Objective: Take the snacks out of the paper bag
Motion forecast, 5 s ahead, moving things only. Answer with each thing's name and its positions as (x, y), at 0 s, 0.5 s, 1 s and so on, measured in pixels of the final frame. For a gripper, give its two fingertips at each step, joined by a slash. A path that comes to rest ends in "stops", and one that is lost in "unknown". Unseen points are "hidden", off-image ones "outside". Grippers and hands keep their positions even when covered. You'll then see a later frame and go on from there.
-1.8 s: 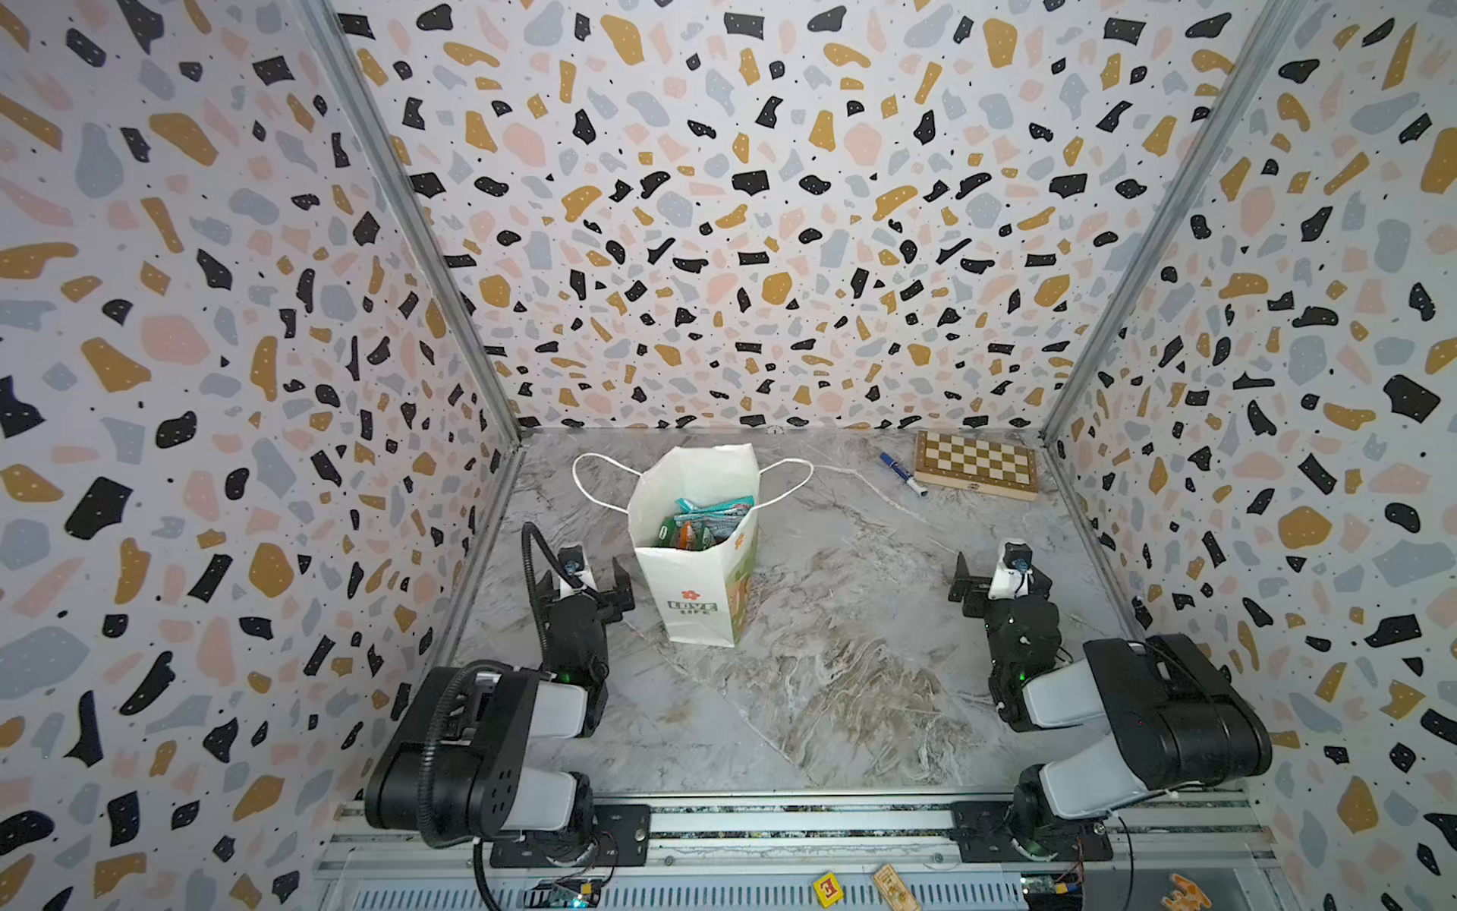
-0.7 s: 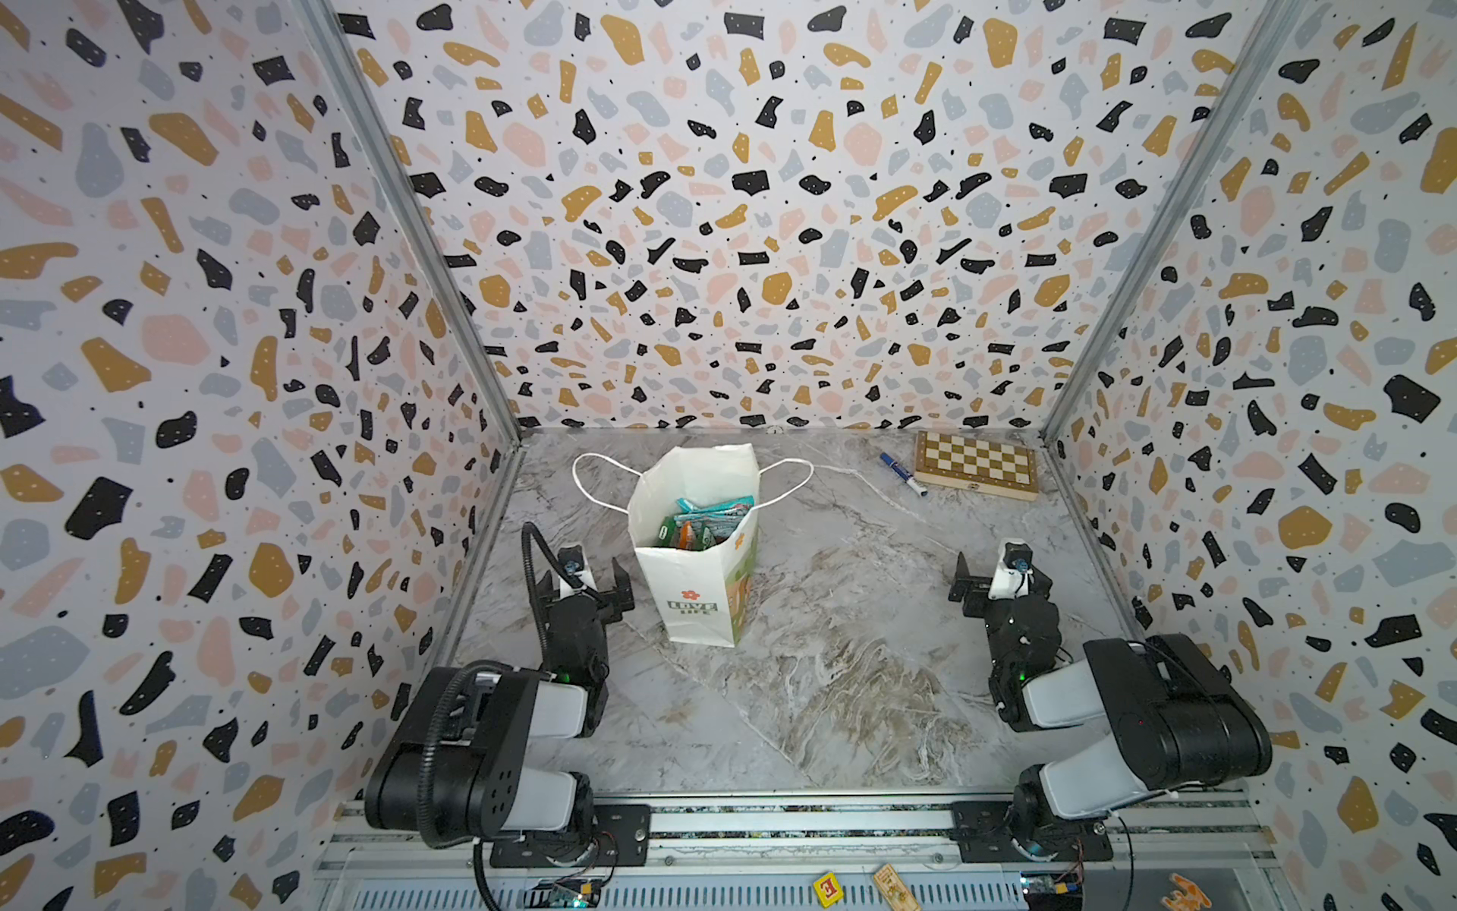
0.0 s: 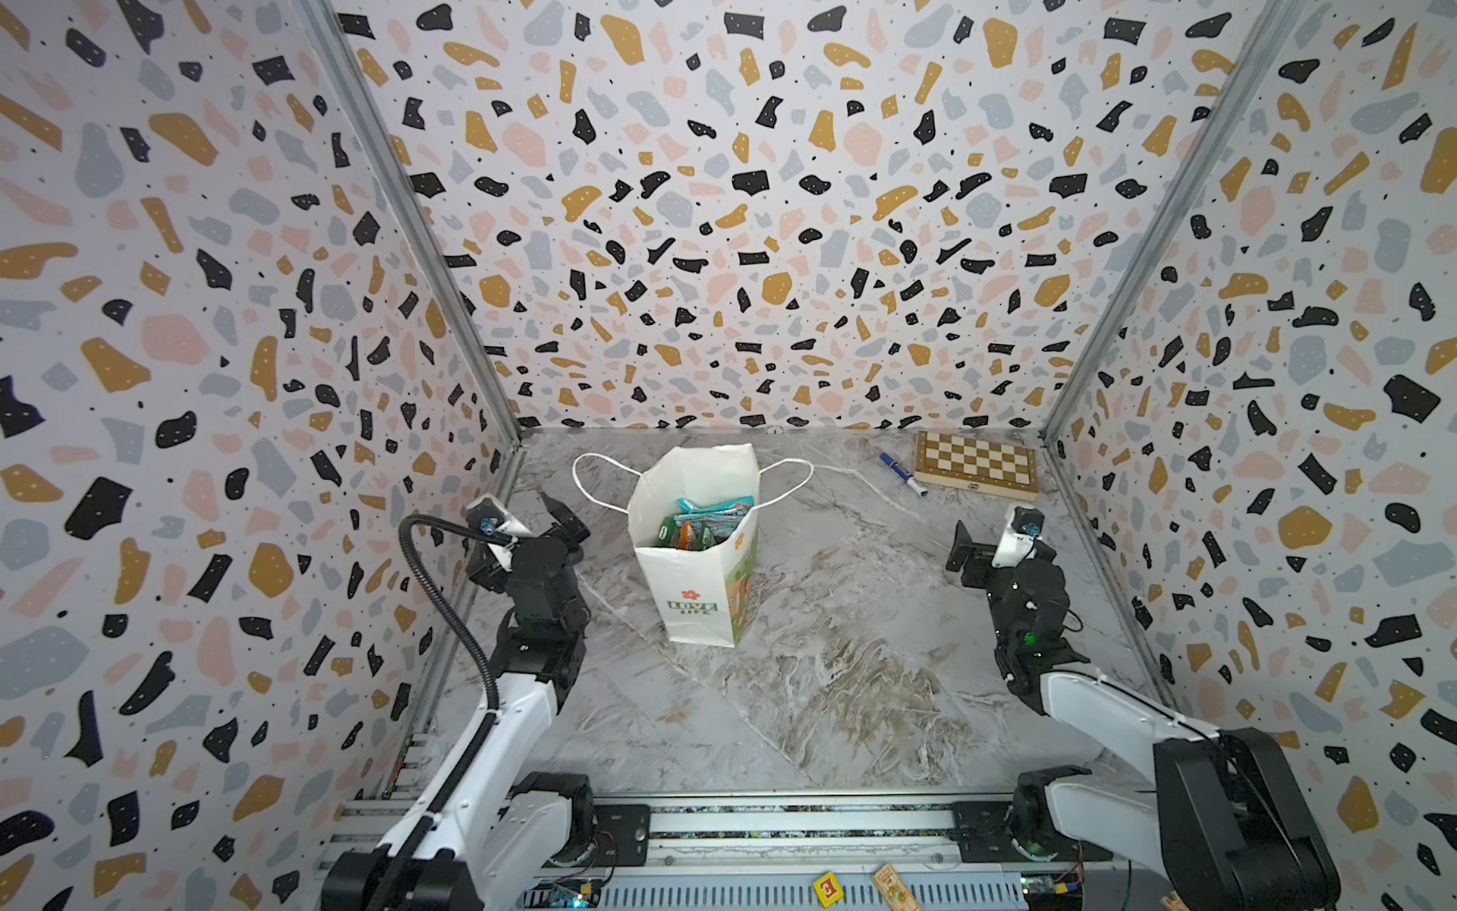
white paper bag: (697, 542) (697, 542) (697, 542) (697, 542) (697, 542) (699, 542) (706, 526) (690, 526) (695, 529) (731, 536) (767, 544)
teal candy packet: (713, 512) (713, 512) (713, 512) (713, 512) (713, 512) (715, 515) (726, 506) (706, 503) (709, 506) (744, 519) (780, 532)
teal candy packet: (724, 508) (724, 508) (724, 508) (724, 508) (724, 508) (726, 508) (733, 499) (712, 494) (713, 497) (749, 511) (785, 525)
green and orange snack packet: (688, 537) (688, 537) (688, 537) (688, 537) (688, 537) (690, 537) (694, 526) (682, 523) (688, 526) (722, 536) (756, 547)
robot's left gripper: (484, 537)/(543, 497) (516, 439)/(579, 413) (544, 437)/(576, 416) (577, 447)/(595, 434) (596, 446)/(596, 446) (627, 418)/(627, 418) (674, 390)/(675, 390) (705, 401)/(706, 401) (748, 431)/(748, 431) (775, 467)/(776, 467) (773, 476)/(773, 476)
robot's right gripper: (958, 524)/(1018, 531) (878, 554)/(922, 544) (845, 563)/(886, 547) (829, 569)/(868, 550) (814, 575)/(852, 555) (767, 583)/(800, 563) (725, 582)/(754, 563) (688, 568)/(715, 549) (707, 596)/(736, 575) (798, 604)/(836, 585) (857, 594)/(906, 579)

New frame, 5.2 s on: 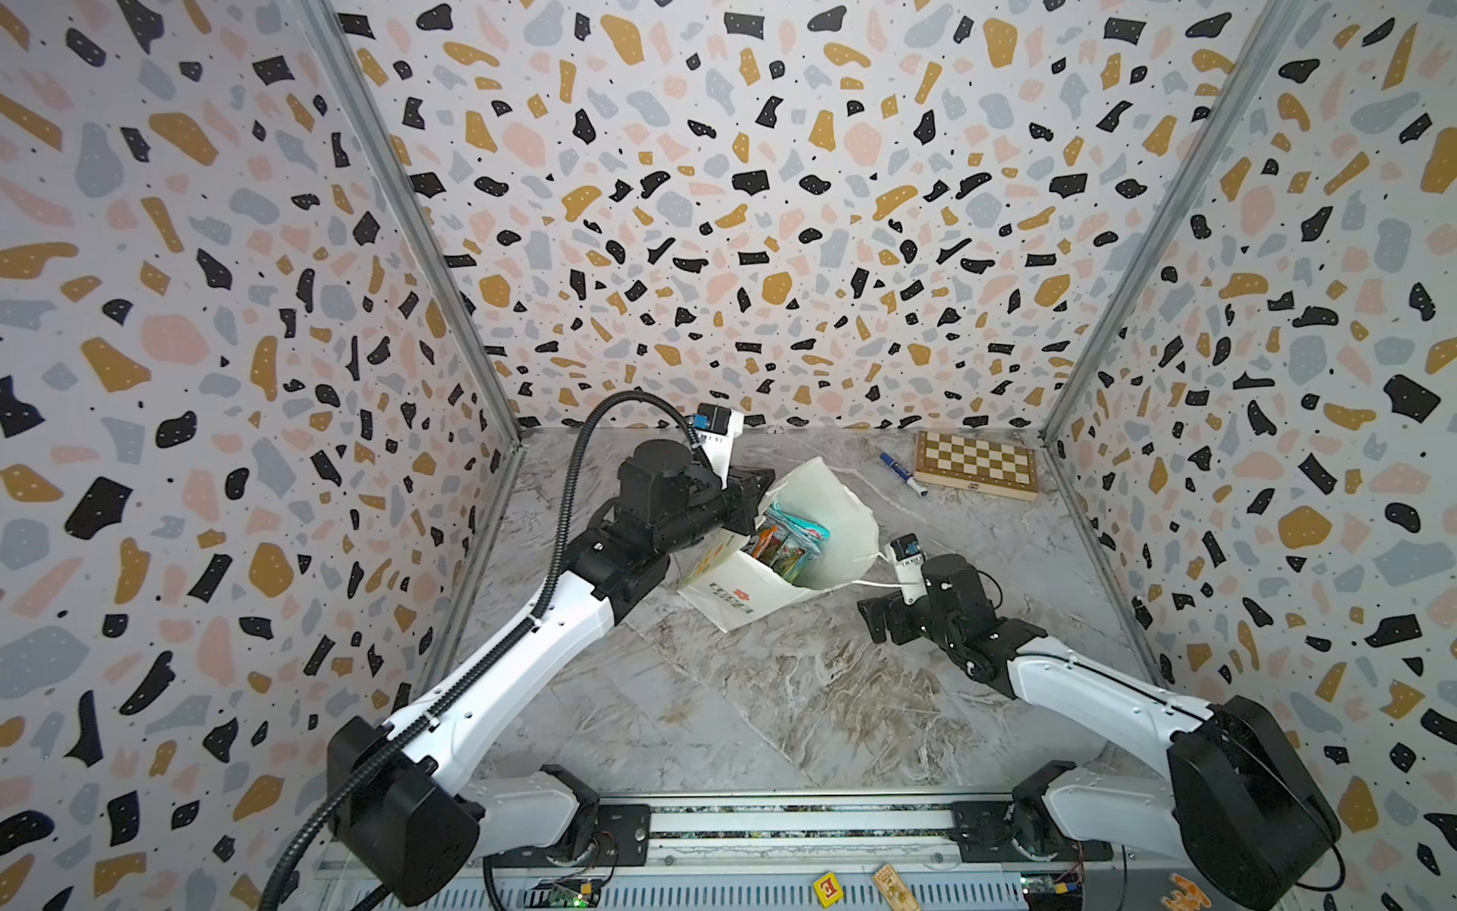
white paper bag: (781, 547) (773, 543) (767, 540) (767, 545) (767, 550) (765, 552) (762, 551) (749, 539) (740, 532) (710, 526) (727, 545)
teal candy packet: (795, 537) (792, 535) (790, 533) (793, 536) (796, 539) (795, 537) (784, 532) (744, 520) (744, 512) (729, 505) (748, 531)
teal candy packet: (799, 531) (797, 528) (795, 526) (797, 529) (799, 532) (799, 531) (791, 527) (750, 514) (750, 507) (733, 498) (752, 524)
green and orange snack packet: (769, 551) (766, 547) (762, 544) (760, 545) (758, 546) (755, 544) (752, 543) (746, 539) (736, 532) (707, 526) (732, 554)
robot's left gripper: (775, 476)/(776, 476) (774, 471)/(775, 471) (766, 450)/(766, 451) (747, 438)/(748, 438) (744, 442)/(745, 442) (730, 432)/(731, 432) (713, 421)/(714, 421) (708, 401)/(708, 401) (738, 399)/(739, 399) (756, 418)/(757, 419) (769, 455)/(770, 456)
robot's right gripper: (861, 605)/(910, 587) (839, 620)/(884, 596) (817, 636)/(853, 603) (811, 637)/(845, 600) (811, 604)/(853, 566) (807, 627)/(845, 587) (812, 644)/(851, 609) (799, 613)/(819, 605) (754, 577)/(762, 575) (708, 575)/(716, 573) (786, 592)/(799, 591)

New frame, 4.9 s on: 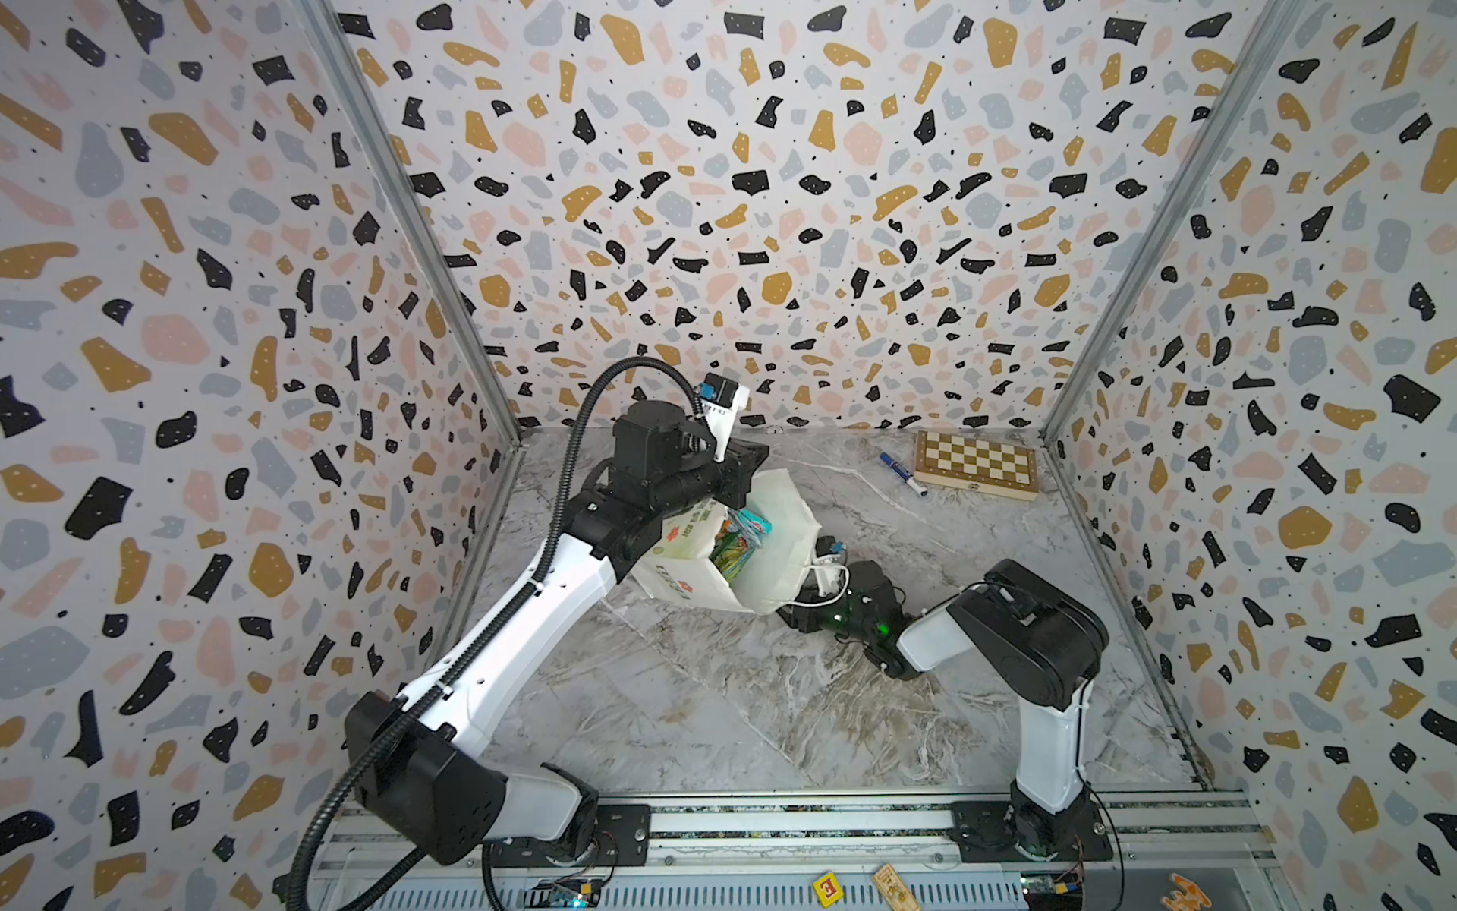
robot's left gripper: (768, 451)/(769, 452) (767, 465)/(768, 466) (772, 481)/(773, 481) (778, 482)/(779, 482) (785, 488)/(785, 488) (786, 498)/(786, 498) (782, 496)/(783, 496) (779, 492)/(780, 493) (775, 482)/(776, 482) stops
robot's right gripper: (767, 596)/(779, 595) (832, 579)/(851, 580) (852, 559)/(873, 552) (785, 602)/(795, 586) (766, 589)/(778, 574) (765, 572)/(776, 560) (751, 575)/(762, 561) (755, 567)/(768, 553) (750, 572)/(770, 549) (755, 579)/(778, 551) (768, 576)/(801, 543)

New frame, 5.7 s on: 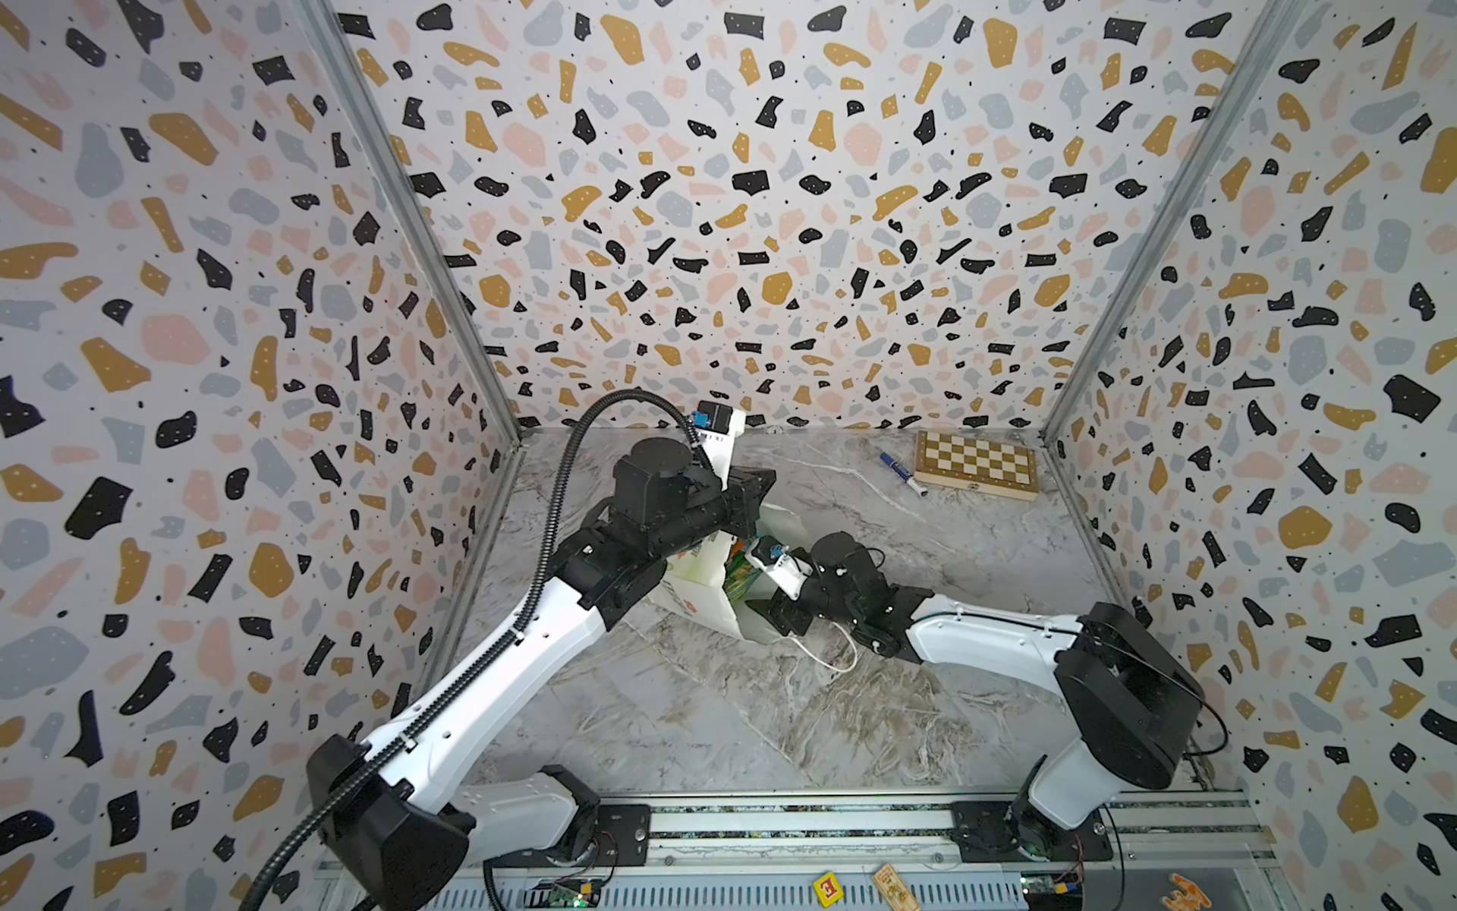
white paper bag: (735, 572) (735, 572) (735, 572) (739, 576) (744, 583) (751, 590) (760, 591) (762, 590) (731, 569) (714, 558) (724, 577)
teal candy packet: hidden hidden hidden hidden hidden hidden hidden (776, 544) (751, 528) (738, 524) hidden
green and orange snack packet: (740, 574) (740, 574) (740, 574) (745, 578) (754, 585) (765, 594) (776, 597) (778, 589) (752, 570) (736, 562) (740, 582)
robot's left gripper: (776, 477)/(777, 477) (780, 482)/(781, 482) (781, 483)/(782, 483) (785, 486)/(786, 486) (774, 478)/(775, 478) (752, 470)/(753, 471) (751, 477)/(752, 477) (752, 465)/(753, 465) (766, 411)/(767, 412) (776, 427)/(777, 428) (746, 457)/(747, 457)
robot's right gripper: (747, 603)/(769, 567) (747, 576)/(767, 554) (754, 563)/(774, 544) (751, 557)/(768, 542) (765, 565)/(767, 564) (783, 580)/(784, 579) (806, 584)/(807, 584) (802, 576)/(803, 575) (758, 553)/(759, 552) (742, 549)/(743, 548) (754, 568)/(755, 567)

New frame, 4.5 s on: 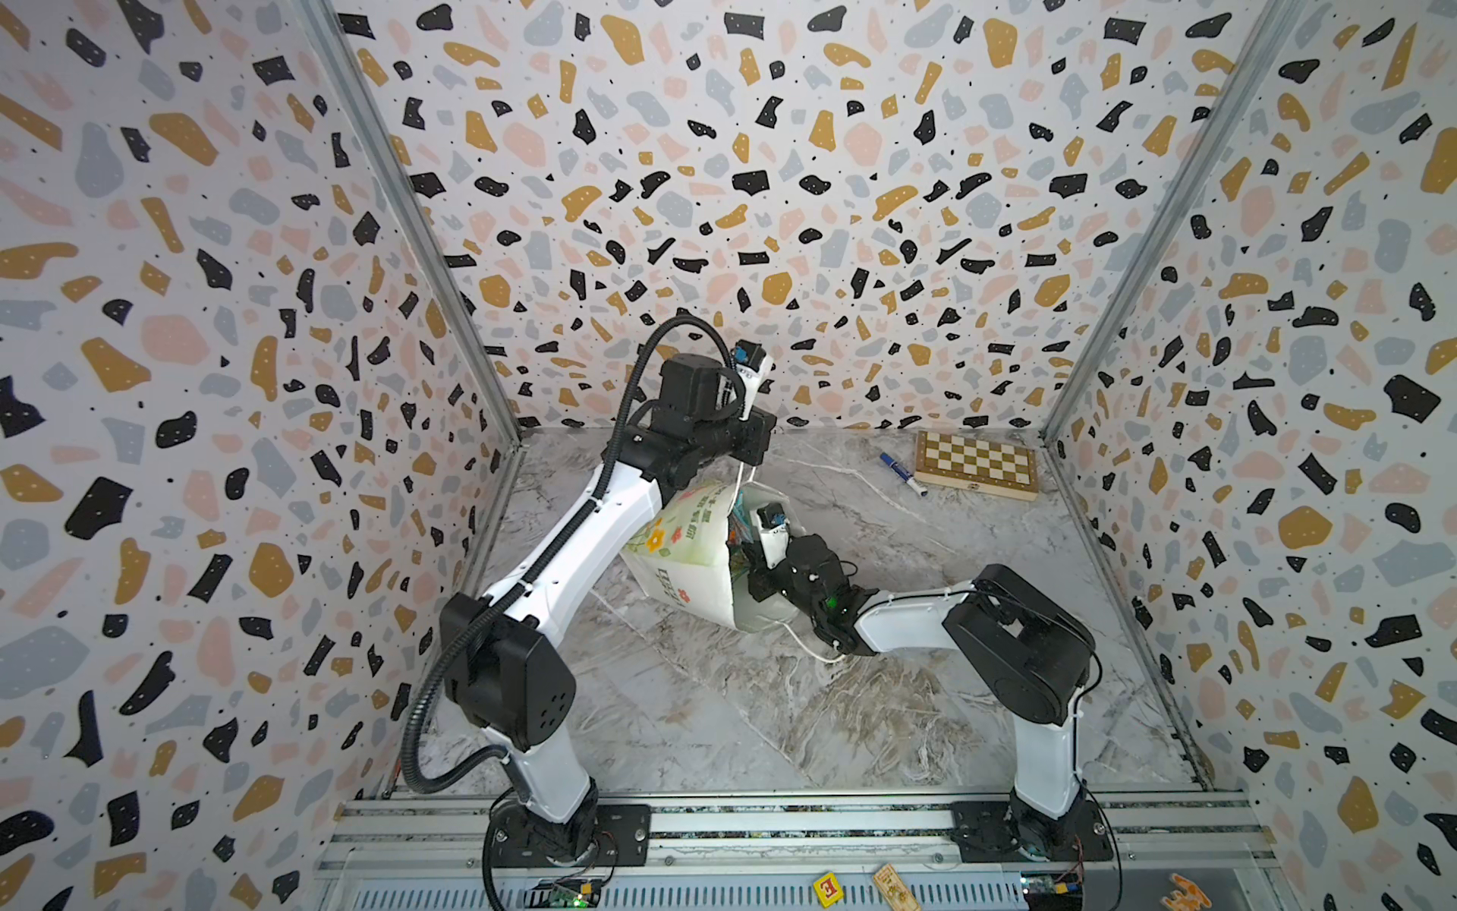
white paper bag: (713, 556) (724, 576) (730, 583) (732, 582) (733, 578) stops
teal candy packet: (744, 531) (753, 552) (758, 560) (758, 557) (758, 556) (758, 556) (775, 554) (804, 564) (908, 527) stops
teal candy packet: (738, 524) hidden hidden hidden hidden hidden (749, 551) stops
green and orange snack packet: (735, 560) (740, 581) stops
robot's left gripper: (778, 423)/(778, 423) (748, 455)/(748, 456) (744, 462)/(745, 462) (747, 462)/(747, 462) (748, 463)/(749, 463) (744, 462)/(745, 462) (733, 465)/(733, 466) stops
robot's right gripper: (741, 547)/(742, 546) (753, 567)/(754, 566) (760, 596)/(779, 580) (770, 573)/(785, 562) (764, 571)/(777, 561) (769, 569)/(770, 568) (799, 575)/(800, 575) (849, 538)/(850, 538) (952, 509)/(954, 509) (907, 539)/(908, 539) (927, 534)/(938, 542)

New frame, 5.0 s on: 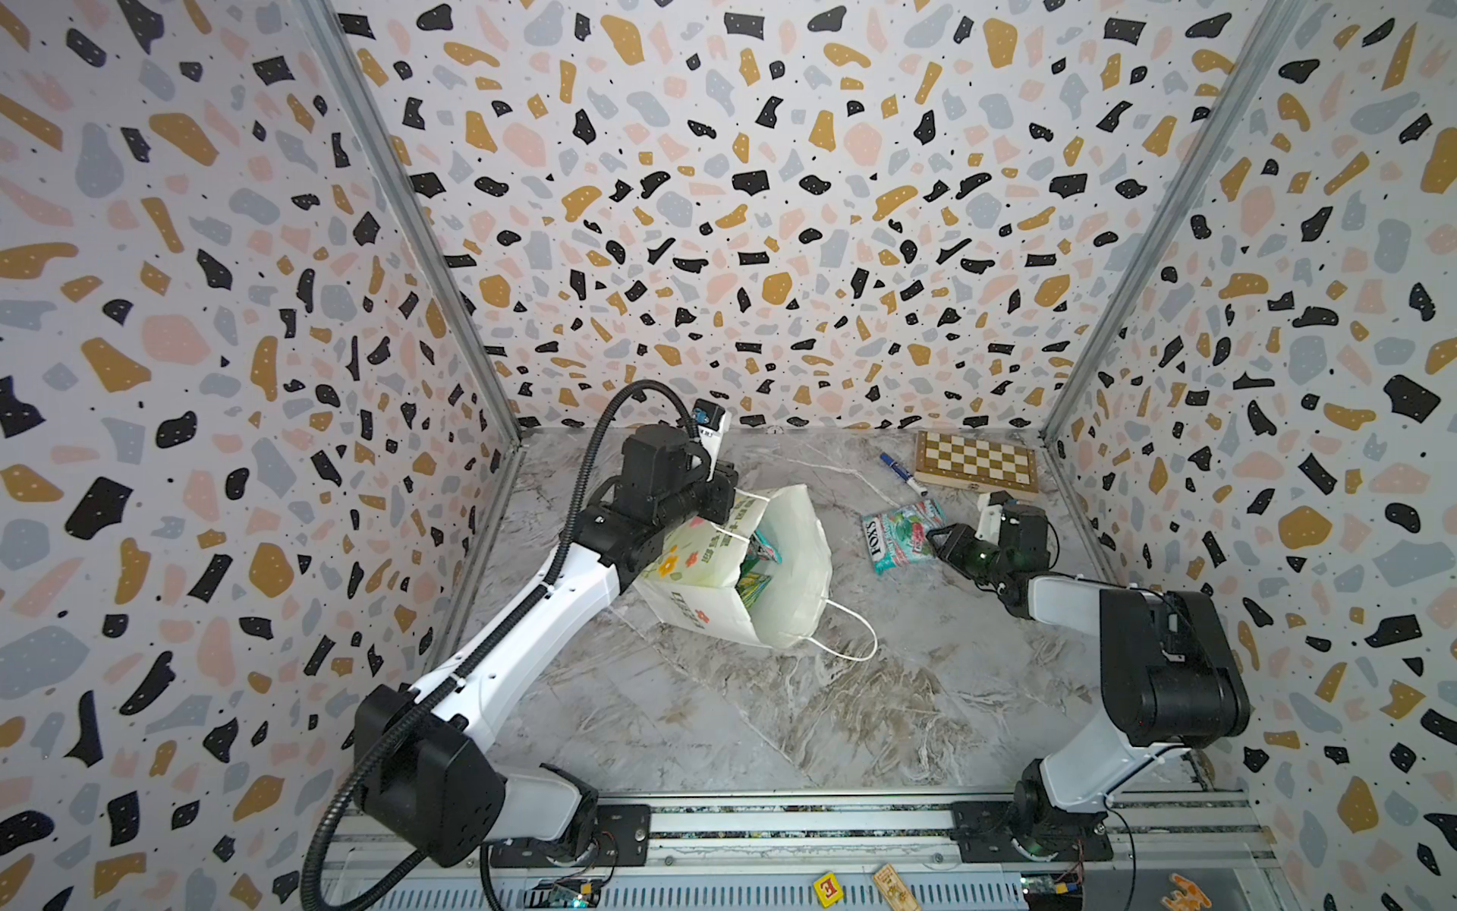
teal candy packet: (749, 553) (749, 553) (749, 553) (748, 552) (744, 547) hidden hidden (770, 530) (808, 533) (883, 536) (970, 523)
robot's right gripper: (927, 534)/(939, 543) (913, 510)/(936, 511) (809, 560)/(822, 543) (764, 576)/(778, 558) (762, 568)/(778, 553) (747, 547)/(765, 532) (751, 546)/(752, 545) (786, 547)/(787, 546) (832, 532)/(833, 531) (919, 495)/(921, 495) (1017, 514)/(1018, 514)

